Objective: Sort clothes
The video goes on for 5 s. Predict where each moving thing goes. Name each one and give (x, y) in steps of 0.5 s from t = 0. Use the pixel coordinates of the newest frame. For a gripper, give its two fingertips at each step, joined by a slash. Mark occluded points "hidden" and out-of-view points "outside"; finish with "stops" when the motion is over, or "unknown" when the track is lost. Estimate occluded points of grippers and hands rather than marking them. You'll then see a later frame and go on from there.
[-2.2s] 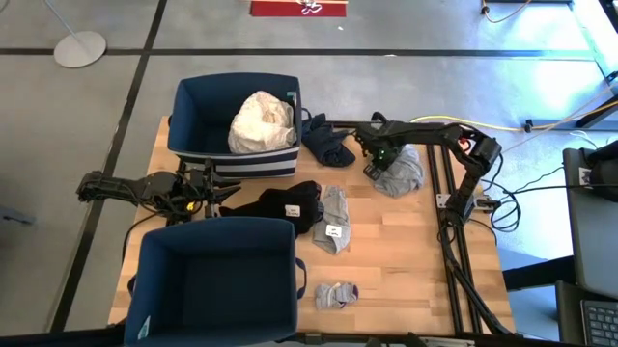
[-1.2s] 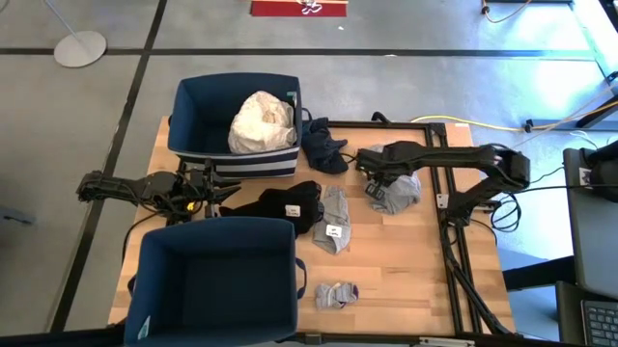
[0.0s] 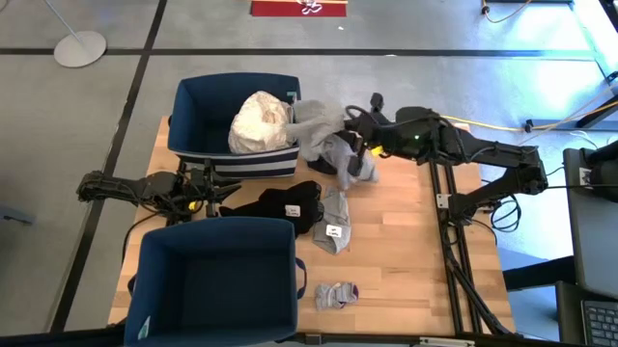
grey shirt: (328, 141) (305, 145) (296, 171) (287, 197) (278, 224) stops
right gripper: (323, 128)/(324, 122) (311, 131)/(312, 124) (298, 160)/(298, 153) (285, 189)/(284, 182) (271, 218)/(269, 211) (286, 216)/(280, 201) (301, 214)/(290, 191) (309, 214)/(299, 190) (311, 215)/(305, 195) (314, 216)/(312, 200) (302, 206)/(301, 193)

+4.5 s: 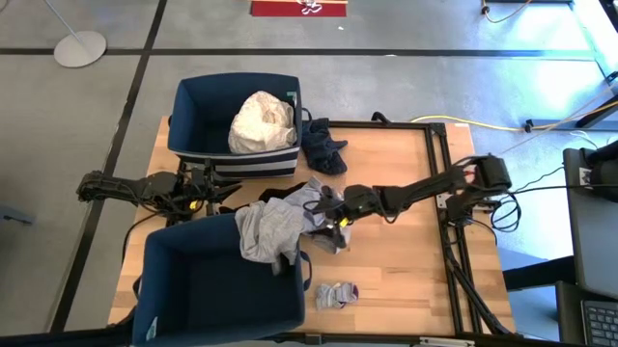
grey shirt: (278, 225) (275, 223) (272, 222) (268, 226) (264, 235) (267, 249) (266, 254) (264, 262) (262, 271) (260, 279) (260, 279)
right gripper: (314, 216)/(312, 200) (302, 206)/(301, 193) (291, 195)/(290, 186) (280, 200)/(279, 194) (269, 229)/(267, 224) (278, 256)/(273, 245) (276, 254)/(267, 229) (290, 240)/(285, 216) (304, 226)/(303, 202) (319, 212)/(322, 189) (321, 216)/(324, 199)

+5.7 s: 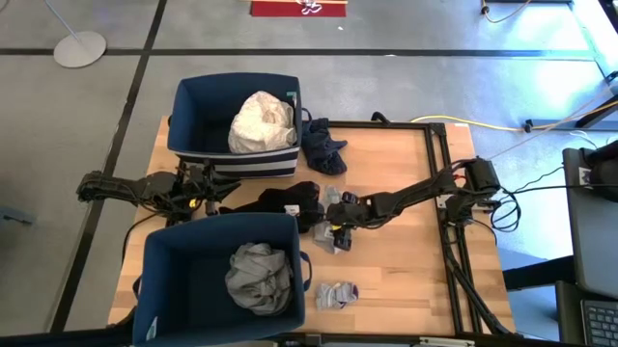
grey socks with white label: (330, 220) (335, 213) (327, 189) (305, 168) (286, 161) (272, 172) (266, 178) (262, 184) (256, 202) (251, 240) (254, 243)
left gripper: (240, 179)/(240, 184) (233, 170)/(233, 175) (218, 165)/(216, 173) (235, 158)/(234, 168) (251, 153)/(250, 170) (263, 156)/(262, 182) (270, 161)/(270, 189) (266, 169)/(266, 191) (255, 195)/(254, 208) (254, 240)/(250, 247) (267, 232)/(248, 253)
right gripper: (324, 222)/(326, 212) (328, 213)/(329, 206) (323, 195)/(323, 189) (308, 177)/(309, 171) (292, 170)/(293, 164) (278, 179)/(278, 173) (272, 186)/(273, 178) (280, 193)/(283, 175) (301, 199)/(306, 174) (320, 200)/(325, 185) (323, 200)/(330, 186)

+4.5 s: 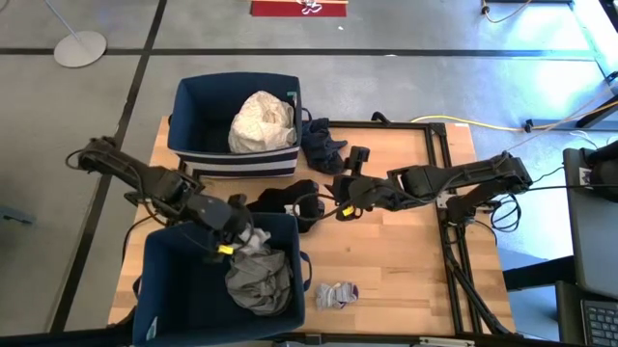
grey socks with white label: (251, 240) (254, 243) (262, 243) stops
black Puma garment: (276, 205) (276, 205) (277, 204) (277, 203) (277, 203) (277, 203) (277, 202) (281, 200) (295, 195) (315, 187) (315, 171)
black socks with white label: (289, 211) (289, 211) (289, 209) (289, 208) (289, 208) (289, 208) (291, 207) (294, 205) (306, 205) (302, 209) (301, 209)
left gripper: (254, 240)/(250, 247) (267, 232)/(248, 253) (263, 213)/(243, 237) (230, 174)/(227, 194) (216, 159)/(219, 176) (218, 159)/(222, 174) (220, 159)/(224, 174) (224, 162)/(227, 177) stops
right gripper: (320, 200)/(325, 185) (323, 200)/(330, 186) (324, 200)/(332, 187) (321, 193)/(328, 177) (315, 202)/(317, 181) (307, 208)/(307, 187) (304, 206)/(305, 193) (307, 202)/(308, 197) (321, 192)/(322, 186) (322, 173)/(324, 167) (321, 152)/(323, 146)

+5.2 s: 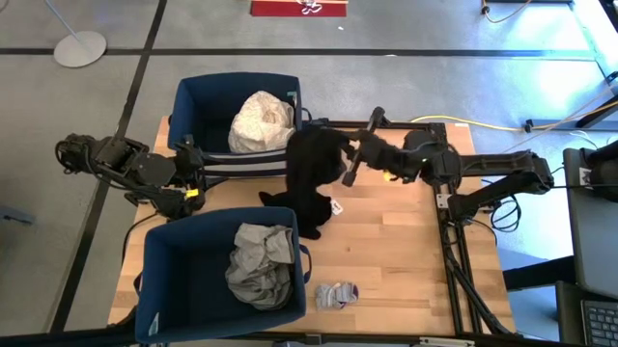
black Puma garment: (313, 164) (304, 180) (287, 202) (279, 223) (274, 236) (273, 252) (269, 273) stops
left gripper: (226, 163)/(229, 178) (228, 164)/(231, 179) (231, 164)/(234, 180) (232, 163)/(234, 179) (233, 162)/(235, 179) (233, 162)/(236, 178) (233, 162)/(236, 178) (233, 162)/(236, 178) (234, 162)/(237, 178) stops
right gripper: (321, 144)/(323, 138) (302, 150)/(303, 145) (283, 163)/(283, 156) (267, 194)/(265, 188) (273, 215)/(259, 196) (296, 202)/(283, 179) (313, 194)/(308, 173) (320, 203)/(321, 184) (318, 217)/(316, 195) (305, 220)/(303, 201) (304, 214)/(305, 208)

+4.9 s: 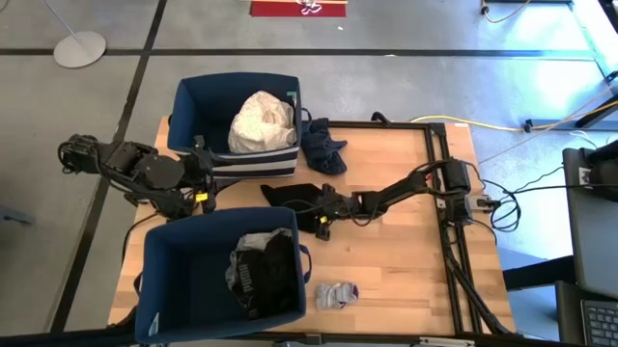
black socks with white label: (297, 204) (308, 199) (320, 190) (322, 176) (300, 161) (287, 189) (275, 216) (270, 229) (274, 234) stops
left gripper: (237, 164)/(241, 179) (237, 164)/(241, 179) (237, 164)/(241, 179) (237, 164)/(241, 179) (245, 173)/(249, 191) (242, 168)/(247, 186) (240, 164)/(244, 180) stops
right gripper: (302, 215)/(303, 209) (311, 208)/(313, 203) (323, 197)/(324, 191) (325, 176)/(328, 171) (313, 160)/(315, 154) (295, 190)/(295, 184) (277, 219)/(275, 214) (271, 232)/(266, 219) (285, 224)/(281, 201) (320, 187)/(328, 161) (324, 171)/(335, 151)

